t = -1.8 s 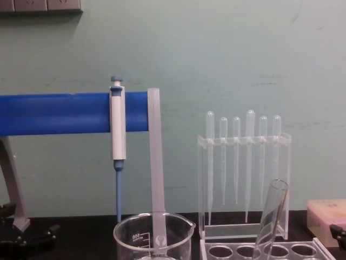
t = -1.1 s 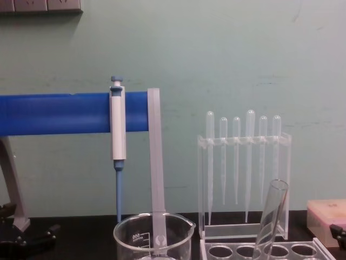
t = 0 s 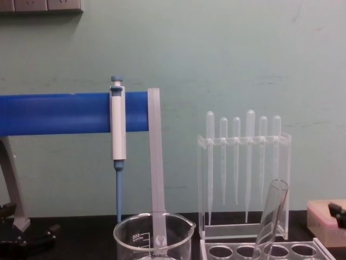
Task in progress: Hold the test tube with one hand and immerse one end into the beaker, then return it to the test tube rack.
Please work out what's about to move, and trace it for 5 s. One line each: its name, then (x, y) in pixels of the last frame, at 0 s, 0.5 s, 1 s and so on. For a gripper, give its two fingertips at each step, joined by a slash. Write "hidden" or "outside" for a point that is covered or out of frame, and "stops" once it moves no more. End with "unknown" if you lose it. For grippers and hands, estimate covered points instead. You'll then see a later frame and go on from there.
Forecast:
glass test tube: (263, 248) (263, 248) (263, 248) (263, 248) (263, 248) (263, 248) (264, 245) (265, 240) (260, 210) (245, 152) (219, 140)
robot's right gripper: (335, 209)/outside (344, 195)/outside (320, 252)/(331, 208) (275, 240)/(284, 201) (254, 237)/(264, 200) (253, 235)/(263, 202) (256, 225)/(261, 208) (259, 221)/(262, 212) (252, 181)/(255, 174) (239, 118)/(241, 112) (191, 78)/(194, 74)

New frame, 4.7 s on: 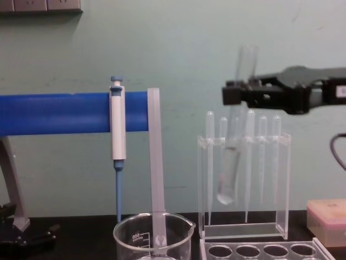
glass test tube: (237, 126) (208, 149) (179, 173) (161, 198) (160, 216) (160, 222) (159, 227) stops
robot's right gripper: (225, 95)/(228, 90) (171, 80)/(174, 75) (152, 122)/(156, 116) (149, 177)/(153, 170) (147, 194)/(151, 186) (147, 195)/(151, 188) (146, 203)/(149, 195) stops

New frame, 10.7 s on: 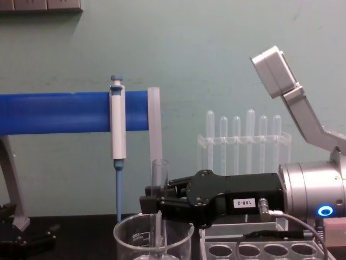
glass test tube: (158, 230) (158, 230) (158, 230) (158, 230) (158, 230) (158, 230) (158, 230) (159, 213) (163, 178) (207, 177) (251, 175)
robot's right gripper: (145, 204)/(149, 196) (145, 204)/(149, 196) (145, 204)/(149, 196) (145, 204)/(149, 196) (145, 204)/(149, 196) (145, 204)/(149, 196) (145, 204)/(149, 196) (146, 186)/(149, 179) (150, 148)/(154, 141) (174, 106)/(177, 100) (249, 133)/(250, 126)

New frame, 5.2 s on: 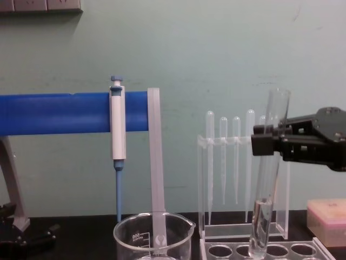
glass test tube: (268, 175) (261, 183) (257, 190) (260, 198) (263, 210) (261, 224) (260, 231) (259, 237) (258, 240) (259, 242) (259, 246)
robot's right gripper: (257, 146)/(258, 139) (250, 156)/(252, 148) (245, 162)/(247, 155) (250, 170)/(252, 162) (256, 181)/(258, 173) (251, 198)/(253, 190) (251, 205)/(253, 197) (248, 213)/(250, 205) (248, 217)/(250, 208) (244, 224)/(249, 200) (233, 203)/(242, 163)

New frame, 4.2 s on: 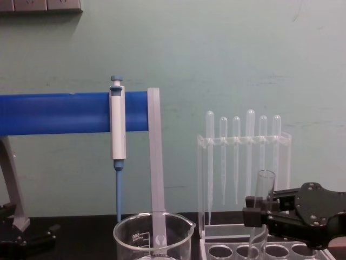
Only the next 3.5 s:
glass test tube: (258, 240) (259, 244) (260, 247) stops
robot's right gripper: (247, 216)/(249, 207) (242, 229)/(251, 193) (231, 176)/(241, 135) (285, 137)/(318, 110) (296, 191)/(338, 172) (288, 196)/(329, 176) stops

